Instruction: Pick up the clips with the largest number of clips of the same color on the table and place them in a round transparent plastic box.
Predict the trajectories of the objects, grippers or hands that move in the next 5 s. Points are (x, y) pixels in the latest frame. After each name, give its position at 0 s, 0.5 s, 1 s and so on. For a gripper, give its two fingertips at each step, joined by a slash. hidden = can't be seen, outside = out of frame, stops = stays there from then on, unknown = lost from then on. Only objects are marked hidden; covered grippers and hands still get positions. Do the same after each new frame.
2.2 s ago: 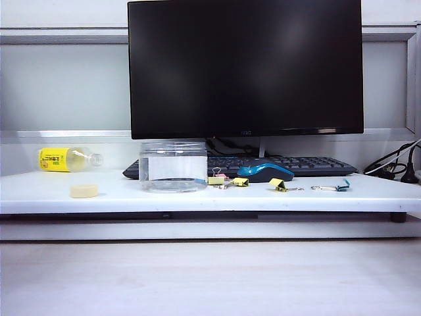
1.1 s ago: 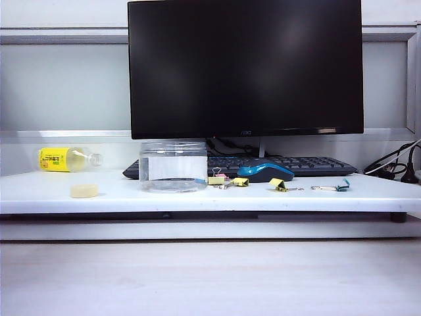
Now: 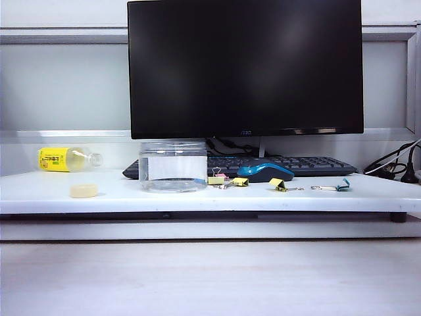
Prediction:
yellow binder clip: (282, 186) (282, 186) (282, 186) (282, 186) (282, 186) (282, 186) (281, 186) (258, 166) (197, 124) (172, 144) (176, 182)
robot's left gripper: outside outside outside/(2, 65) outside/(2, 65) outside/(2, 65) outside/(2, 65) outside/(2, 65) outside/(3, 67) outside/(4, 84) stops
robot's right gripper: outside (341, 67)/(349, 74) (280, 109)/(295, 120) (266, 144)/(291, 159) (266, 172)/(291, 174) (267, 189)/(290, 186) (270, 189)/(277, 188) (252, 171)/(257, 171) (176, 91)/(180, 93) (158, 137)/(163, 138) (155, 126)/(168, 130)

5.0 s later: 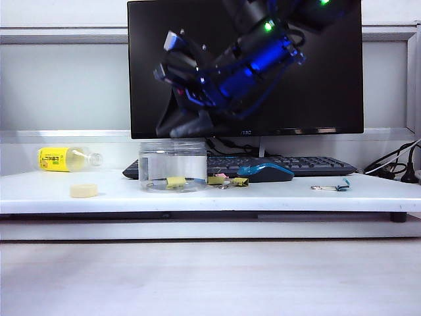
yellow binder clip: (216, 179) (216, 179) (216, 179) (216, 179) (216, 179) (216, 179) (214, 178) (213, 168) (208, 150) (179, 120) (174, 154)
robot's right gripper: (155, 128)/(168, 132) (201, 102)/(213, 105) (231, 145)/(240, 143) (229, 165)/(236, 161) (217, 175)/(223, 169) (213, 175)/(220, 169) (213, 177)/(215, 175) (211, 174)/(211, 173) (207, 126)/(207, 126) (178, 110)/(179, 110) (170, 135)/(178, 137)

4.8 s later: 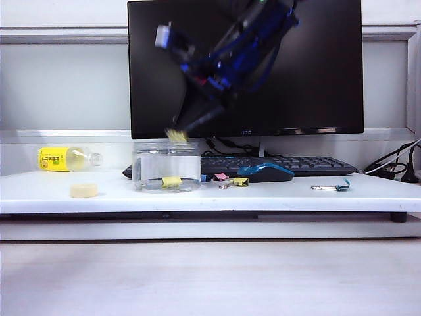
yellow binder clip: (176, 135) (170, 182) stops
yellow binder clip: (237, 183) (237, 183) (237, 183) (237, 183) (237, 183) (234, 183) (227, 183) (227, 182) (220, 139) (178, 100) (166, 122)
robot's left gripper: outside/(5, 93) outside/(5, 94) outside/(5, 93) outside/(5, 91) outside/(3, 88) (0, 153)/(2, 75) (1, 148)/(2, 72) (1, 146)/(2, 69) (1, 146)/(2, 69) (1, 146)/(1, 69) (5, 145)/(3, 66)
robot's right gripper: (171, 132)/(178, 134) (178, 111)/(189, 112) (216, 114)/(227, 115) (217, 165)/(228, 164) (235, 173)/(246, 170) (232, 182)/(243, 181) (226, 185)/(233, 185) (228, 184)/(230, 184) (220, 118)/(222, 119) (174, 94)/(176, 95) (164, 122)/(166, 123)

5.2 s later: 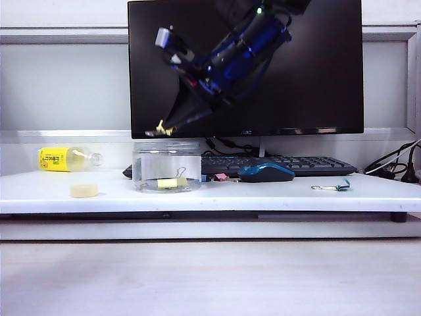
yellow binder clip: (177, 182) (177, 182) (183, 181) (190, 179) stops
yellow binder clip: (170, 182) (170, 182) (175, 181) (180, 180) stops
yellow binder clip: (162, 130) (165, 135) (166, 158) (167, 185) stops
robot's left gripper: (5, 145)/(3, 65) (6, 145)/(3, 65) (6, 145)/(3, 65) outside/(4, 46) outside outside outside outside outside outside outside
robot's right gripper: (163, 129)/(165, 129) (164, 133)/(168, 134) (161, 133)/(175, 136) (172, 60)/(186, 64) outside outside outside outside outside outside outside

